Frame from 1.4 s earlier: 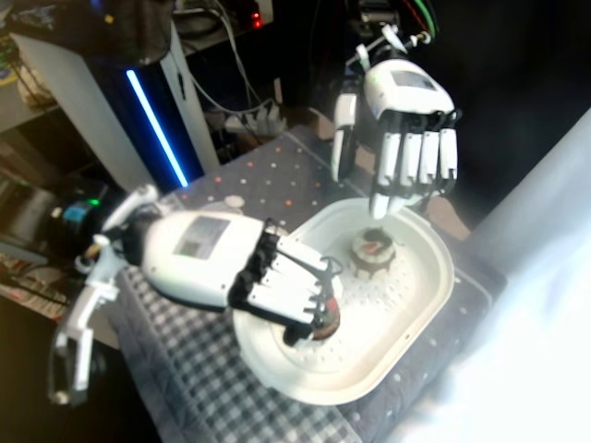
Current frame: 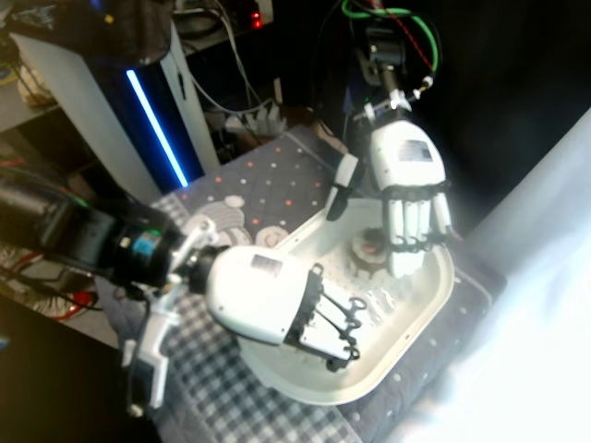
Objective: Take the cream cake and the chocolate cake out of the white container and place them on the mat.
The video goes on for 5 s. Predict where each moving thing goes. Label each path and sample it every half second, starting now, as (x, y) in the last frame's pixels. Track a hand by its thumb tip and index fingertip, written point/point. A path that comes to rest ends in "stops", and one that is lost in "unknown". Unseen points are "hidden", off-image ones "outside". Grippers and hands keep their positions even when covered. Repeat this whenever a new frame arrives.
cream cake with chocolate drizzle: (372, 253) (372, 253) (370, 255) (367, 252) (373, 247) (366, 200) (344, 165) (314, 159) (298, 165) (292, 167) (286, 170)
brown chocolate cake: hidden hidden hidden hidden hidden (281, 249) (255, 229) (222, 230) (210, 236) (210, 232) (210, 227)
left robot hand: (291, 281)/(352, 317) (295, 289)/(350, 317) (299, 301)/(332, 319) (300, 304)/(324, 320) (289, 295)/(319, 311) (267, 246)/(301, 251) (235, 211)/(267, 214) (203, 215)/(231, 222) (189, 221)/(220, 234) (185, 214)/(222, 232) (181, 207)/(224, 230)
right robot hand: (331, 218)/(396, 274) (347, 234)/(392, 286) (353, 246)/(379, 281) (347, 247)/(378, 275) (354, 242)/(384, 268) (346, 192)/(372, 222) (327, 157)/(348, 187) (300, 150)/(318, 177) (286, 152)/(309, 181) (280, 147)/(313, 185) (275, 143)/(318, 189)

